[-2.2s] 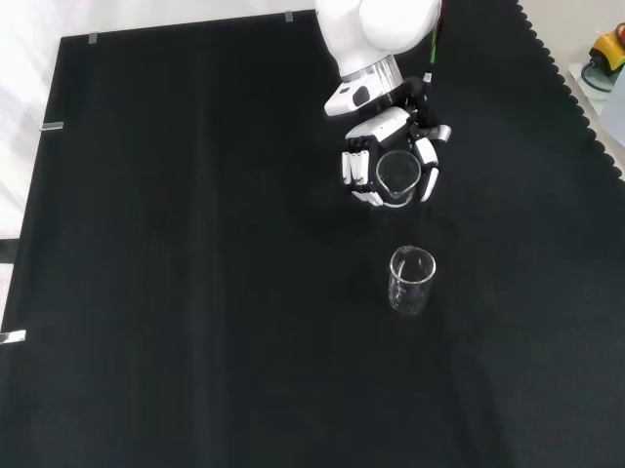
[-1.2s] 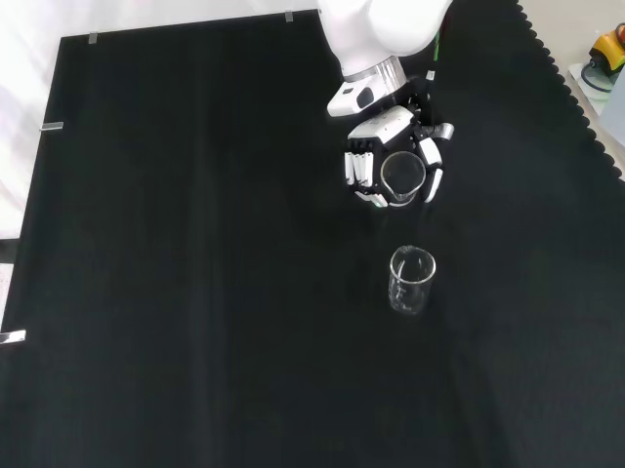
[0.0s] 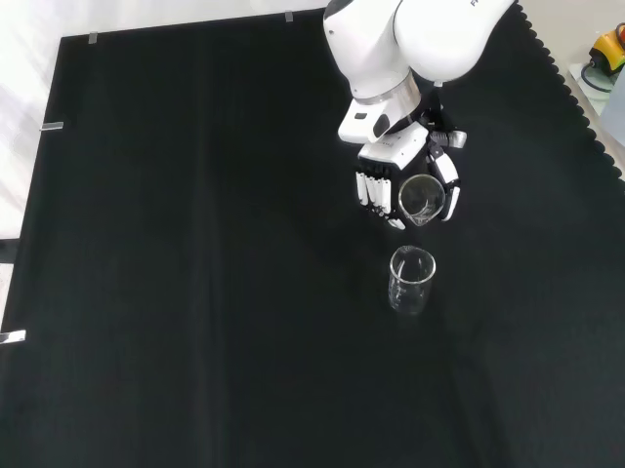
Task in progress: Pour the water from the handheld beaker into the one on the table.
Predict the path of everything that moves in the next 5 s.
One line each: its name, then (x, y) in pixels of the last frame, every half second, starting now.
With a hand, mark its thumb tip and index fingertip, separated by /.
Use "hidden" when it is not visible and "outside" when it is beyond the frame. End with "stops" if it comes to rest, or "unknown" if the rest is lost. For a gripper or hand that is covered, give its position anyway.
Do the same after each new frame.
clear glass beaker: (420, 199) (420, 205) (420, 210) (421, 212) (423, 214) stops
five-fingered robot hand: (443, 219)/(403, 227) (443, 225)/(403, 233) (442, 231)/(402, 239) (443, 231)/(403, 239) (445, 233)/(405, 241) (446, 235)/(405, 243) (442, 235)/(401, 242) stops

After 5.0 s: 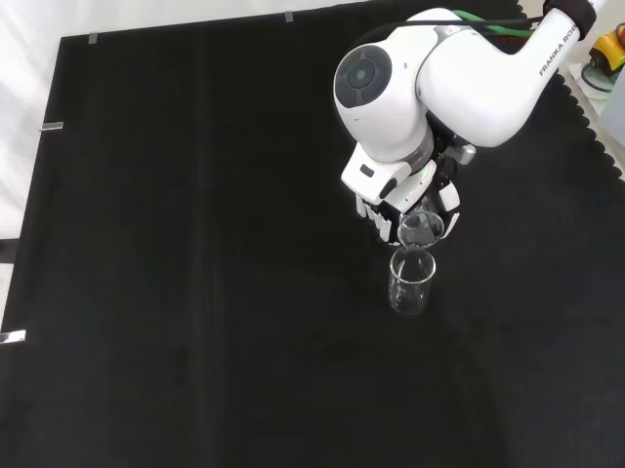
clear glass beaker: (422, 218) (423, 219) (423, 220) (424, 222) (425, 223) (426, 225) (427, 227) (427, 227) stops

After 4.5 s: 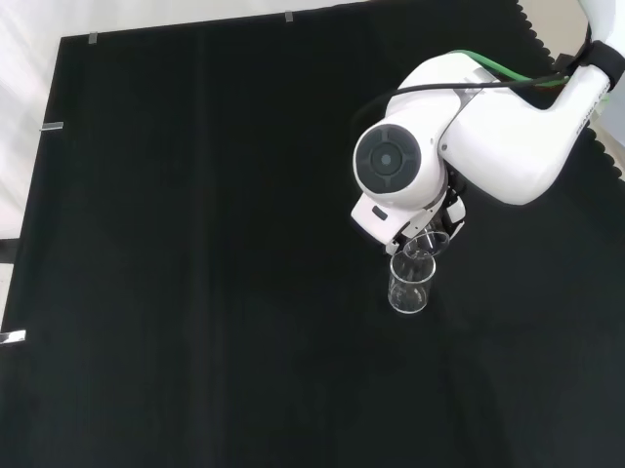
clear glass beaker: (429, 229) (430, 231) (430, 230) (430, 229) (430, 229) (429, 230) (429, 231) (426, 225) (421, 212) (417, 201) (418, 195)
five-fingered robot hand: (449, 241)/(403, 253) (451, 242)/(405, 253) (451, 241)/(405, 253) (450, 239)/(405, 251) (449, 237)/(404, 250) (449, 239)/(404, 252) (448, 240)/(403, 253) (446, 236)/(401, 247) (441, 227)/(397, 235) (439, 219)/(396, 226) (439, 214)/(397, 222)

